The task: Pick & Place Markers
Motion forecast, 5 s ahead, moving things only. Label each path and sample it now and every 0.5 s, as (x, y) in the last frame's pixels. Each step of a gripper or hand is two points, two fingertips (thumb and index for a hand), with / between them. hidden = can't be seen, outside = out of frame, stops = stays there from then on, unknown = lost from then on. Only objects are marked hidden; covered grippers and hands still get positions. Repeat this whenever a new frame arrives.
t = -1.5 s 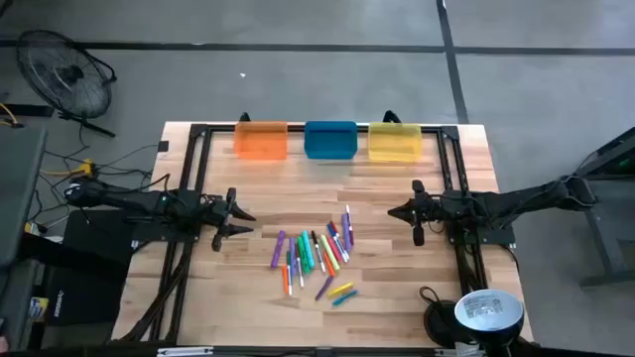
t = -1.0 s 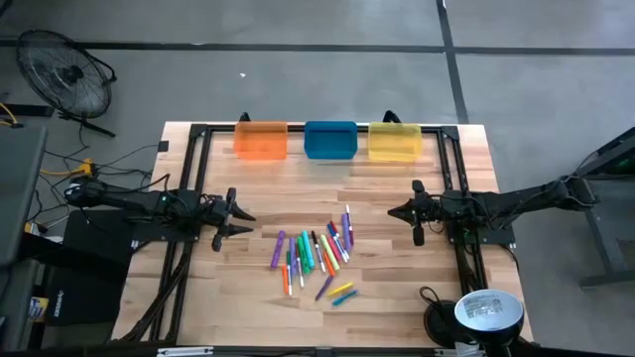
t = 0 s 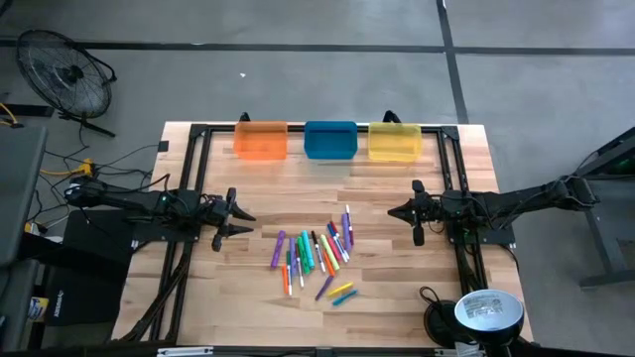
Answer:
robot's right gripper: (387, 213)/(387, 213) (387, 213)/(387, 213) (387, 213)/(387, 213) (378, 211)/(378, 211) (359, 227)/(359, 227) (354, 259)/(354, 259) (355, 284)/(355, 284) (362, 305)/(358, 296) (356, 303)/(351, 292) stops

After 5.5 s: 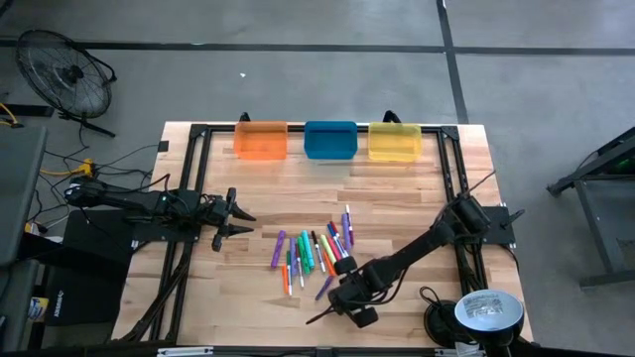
robot's right gripper: (350, 295)/(348, 289) (351, 295)/(350, 293) (347, 300)/(347, 299) (329, 287)/(329, 285) (319, 221)/(319, 220) (328, 156)/(329, 155) (334, 139)/(334, 138) (331, 144)/(331, 141) (329, 147)/(329, 142) (334, 149)/(338, 144) (349, 191)/(351, 184)

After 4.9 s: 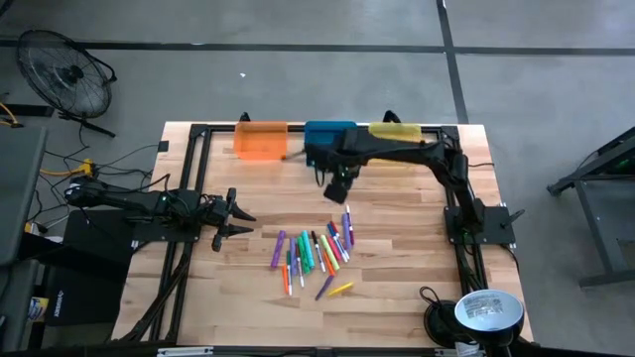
robot's right gripper: (347, 183)/(350, 177) (350, 229)/(348, 221) (346, 276)/(343, 269) (350, 291)/(347, 284) (346, 291)/(342, 284) (344, 295)/(341, 288) (344, 290)/(343, 288) (341, 287)/(340, 285) (326, 239)/(326, 237) (320, 181)/(320, 179) (333, 137)/(333, 135)

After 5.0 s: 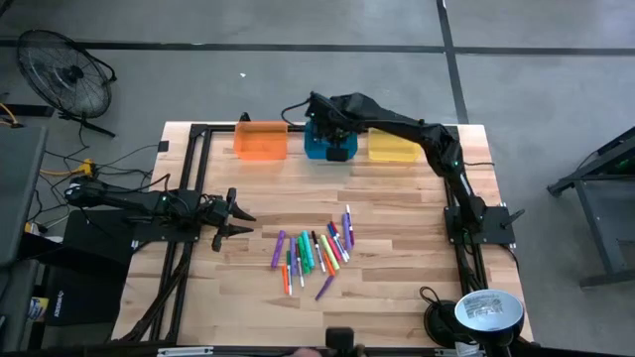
robot's right gripper: (333, 137)/(333, 135) (338, 143)/(338, 140) (338, 144)/(338, 140) (339, 141)/(342, 138) (335, 169)/(339, 166) (331, 186)/(335, 184) (334, 189)/(344, 185) (341, 200)/(351, 196) (343, 214)/(352, 211) (345, 214)/(355, 211) (347, 210)/(355, 207)

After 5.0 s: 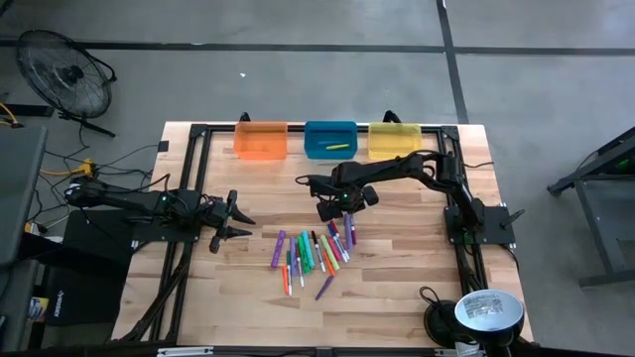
white marker with maroon cap: (352, 225) (356, 223) (357, 222) (355, 221) (359, 218) (368, 206) (380, 173) (388, 151) (392, 144) stops
robot's right gripper: (347, 210)/(355, 207) (348, 207)/(354, 205) (350, 206)/(352, 205) (352, 205)/(352, 204) (352, 203)/(352, 203) (357, 193)/(358, 193) (363, 164)/(363, 164) (375, 137)/(375, 136) (382, 134)/(382, 134) (381, 138)/(381, 137) (383, 141)/(383, 140)

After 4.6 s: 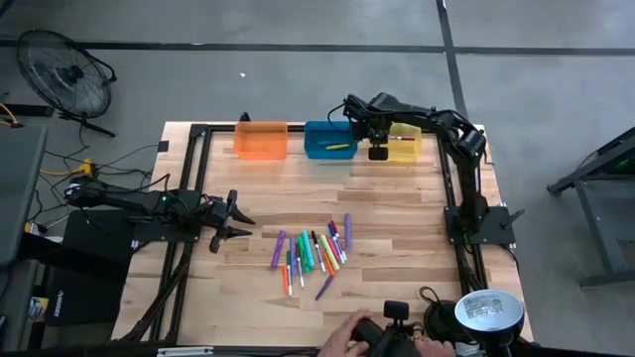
white marker with maroon cap: (397, 138) (396, 144) (394, 150) (394, 152) hidden (394, 152) stops
hand on the left: (366, 345)/(370, 314) (367, 347)/(370, 317) (368, 350)/(369, 319) (360, 354)/(349, 345) outside outside outside outside outside outside outside
robot's right gripper: (381, 138)/(381, 138) (384, 142)/(384, 139) (382, 139)/(383, 135) (367, 141)/(370, 138) (345, 183)/(349, 181) (341, 216)/(345, 214) (345, 225)/(350, 223) (347, 234)/(354, 232) (345, 230)/(355, 228) (345, 238)/(355, 236) (349, 241)/(355, 240)

